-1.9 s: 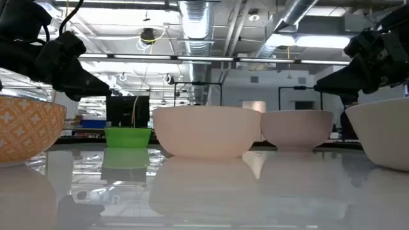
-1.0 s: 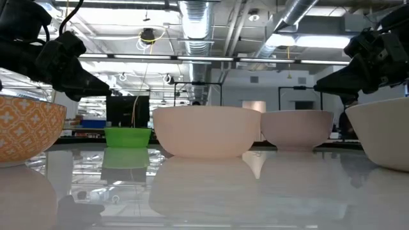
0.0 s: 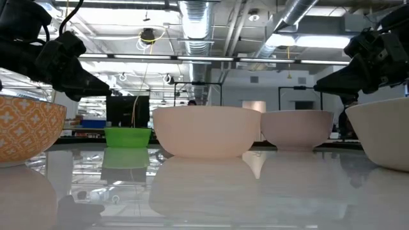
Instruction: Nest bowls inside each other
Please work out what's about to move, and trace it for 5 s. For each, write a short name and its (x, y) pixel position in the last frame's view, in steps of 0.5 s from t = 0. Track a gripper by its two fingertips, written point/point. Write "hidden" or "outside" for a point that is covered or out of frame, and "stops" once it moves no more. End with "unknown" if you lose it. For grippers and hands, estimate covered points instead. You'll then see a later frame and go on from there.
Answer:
peach bowl: (206, 131) (206, 131) (206, 131) (206, 131) (206, 131) (206, 131) (206, 131) (206, 131) (206, 131) (217, 88) (252, 87)
right gripper: (316, 83)/(314, 88) (316, 83)/(314, 88) (316, 80)/(313, 86) (313, 60)/(310, 66) (307, 37)/(304, 45) (307, 34)/(308, 42) (283, 72)/(289, 77) (232, 111)/(240, 114) (224, 134)/(231, 136) (236, 91)/(242, 94) (273, 85)/(278, 87)

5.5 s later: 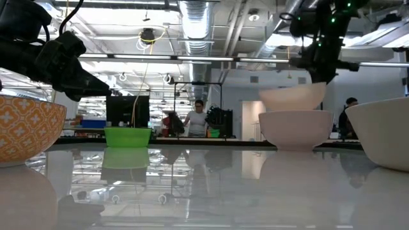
peach bowl: (293, 100) (292, 113) (296, 118) (296, 122) stops
right gripper: (316, 93)/(320, 93) (314, 103)/(317, 104) (314, 103)/(319, 103) (311, 92)/(316, 93) (308, 103)/(312, 103) (308, 107)/(312, 107) (309, 116)/(312, 116) (298, 101)/(302, 102) (326, 79)/(330, 81) outside outside

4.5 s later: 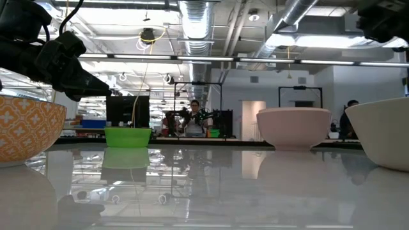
beige bowl: (400, 134) (400, 134) (400, 134) (356, 114) (265, 60) (281, 87) (287, 98) (293, 109) (298, 119) stops
right gripper: outside outside outside outside (293, 53)/(299, 54) (303, 79)/(307, 78) (307, 89)/(312, 89) (312, 99)/(317, 99) (315, 106)/(321, 106) (307, 96)/(316, 96) (307, 99)/(316, 98)

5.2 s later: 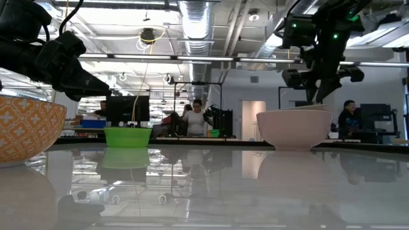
orange patterned bowl: (14, 130) (14, 130) (14, 130) (14, 130) (14, 130) (14, 130) (14, 130) (14, 130) (22, 109) (42, 56) (171, 14)
right gripper: (309, 103)/(318, 103) (307, 105)/(314, 105) (247, 75)/(253, 81) (140, 48)/(147, 60) (60, 45)/(73, 59) (43, 65)/(61, 73) (32, 86)/(59, 97) (24, 114)/(57, 129) (40, 100)/(63, 114) (72, 58)/(83, 71) (195, 5)/(203, 5)

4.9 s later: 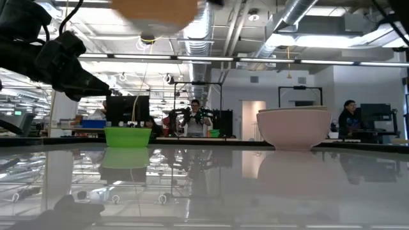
orange patterned bowl: (155, 9) (235, 34) (272, 60) (280, 88) (289, 115) hidden hidden hidden hidden hidden hidden
right gripper: (181, 0)/(189, 0) (252, 25)/(258, 26) (287, 53)/(292, 55) (299, 83)/(303, 84) (311, 113)/(314, 114) (308, 110)/(313, 111) (305, 107)/(311, 108) (297, 99)/(302, 99) (301, 99)/(306, 99) (309, 103)/(312, 103) (315, 109)/(318, 109)

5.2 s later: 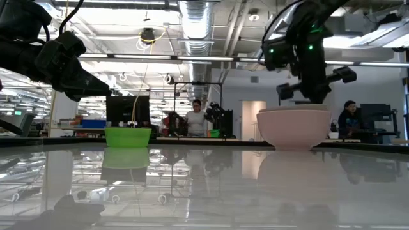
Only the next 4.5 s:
small green bowl: (128, 137) (128, 137) (128, 137) (128, 137) (128, 137) (128, 137) (129, 131) (159, 108) (229, 74) (272, 54)
right gripper: (317, 111)/(320, 111) (314, 103)/(317, 103) (224, 75)/(226, 77) (173, 89)/(178, 92) (146, 114)/(156, 117) (143, 131)/(157, 135) (146, 129)/(155, 133) (177, 108)/(181, 110) (248, 72)/(252, 73) (291, 50)/(294, 51)

